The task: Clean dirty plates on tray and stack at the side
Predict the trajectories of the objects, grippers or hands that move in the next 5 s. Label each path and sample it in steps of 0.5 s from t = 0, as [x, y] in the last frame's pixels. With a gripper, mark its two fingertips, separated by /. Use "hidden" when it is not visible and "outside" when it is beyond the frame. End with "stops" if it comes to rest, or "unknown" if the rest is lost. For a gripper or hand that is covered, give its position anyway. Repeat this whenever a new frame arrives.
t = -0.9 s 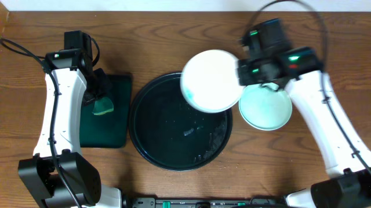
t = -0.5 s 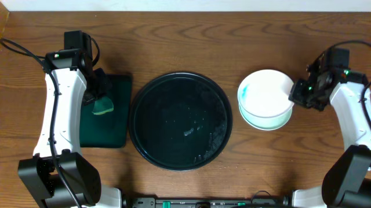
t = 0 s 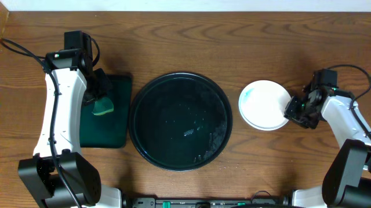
green sponge: [103, 102] [106, 115] [112, 113] stops
robot's left gripper: [97, 96]/[98, 95] [105, 109]/[106, 108] [91, 98]/[111, 97] [76, 85]/[100, 83] [76, 85]/[101, 83] [77, 85]/[101, 83] [77, 85]/[101, 83] [77, 85]/[101, 83] [77, 85]/[101, 83] [74, 79]/[100, 77] [84, 107]/[109, 105]
robot's right gripper: [285, 115]/[293, 119] [269, 86]/[292, 93] [259, 86]/[283, 89] [276, 78]/[312, 74] [290, 86]/[331, 83] [267, 120]/[299, 115] stops

